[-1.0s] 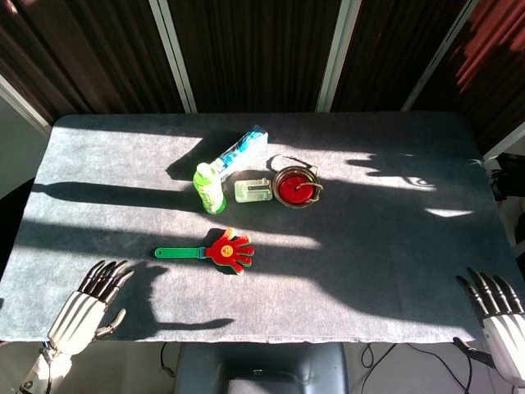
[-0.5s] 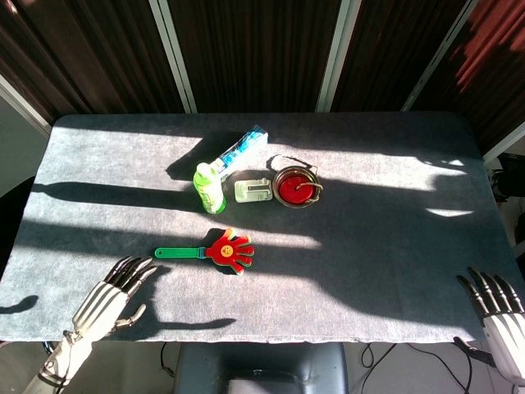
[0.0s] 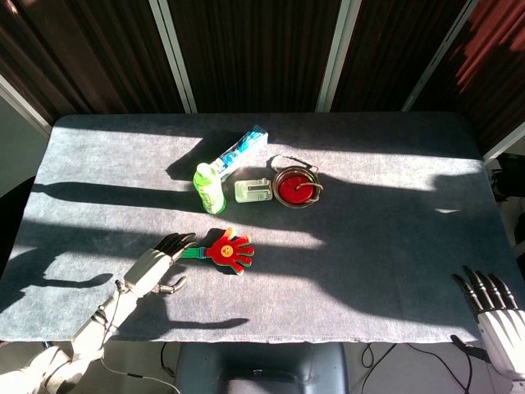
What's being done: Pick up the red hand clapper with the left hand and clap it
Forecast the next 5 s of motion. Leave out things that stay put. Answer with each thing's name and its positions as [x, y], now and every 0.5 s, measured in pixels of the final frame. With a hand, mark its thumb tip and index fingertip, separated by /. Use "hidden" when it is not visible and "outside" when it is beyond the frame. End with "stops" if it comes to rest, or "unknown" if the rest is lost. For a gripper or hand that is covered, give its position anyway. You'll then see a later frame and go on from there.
red hand clapper with green handle: [209, 251] [209, 251] [209, 251] [209, 252] [209, 252] [211, 251] [213, 243] [202, 227] [163, 203] [212, 246] [138, 185]
left robot hand: [185, 277]/[197, 242] [201, 264]/[208, 236] [199, 260]/[208, 244] [200, 260]/[206, 248] [200, 260]/[205, 248] [200, 258]/[205, 246] [202, 254]/[205, 241] [194, 244]/[196, 231] [174, 233]/[161, 211] [195, 255]/[202, 244] [159, 225]/[141, 207]

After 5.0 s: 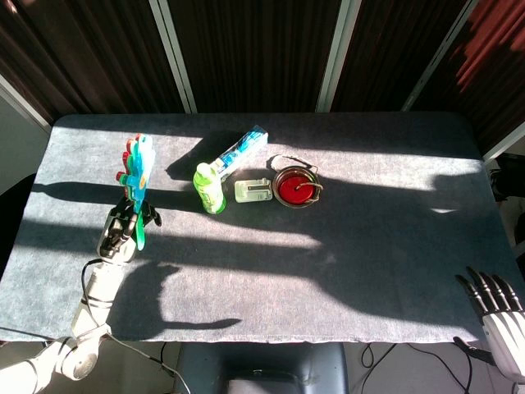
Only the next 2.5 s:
red hand clapper with green handle: [138, 185] [186, 219] [213, 243] [207, 248] [213, 251] [213, 251]
left robot hand: [159, 225]/[141, 207] [176, 239]/[177, 224] [198, 253]/[204, 241] [197, 254]/[202, 242] [199, 259]/[211, 226] [154, 282]/[164, 247]

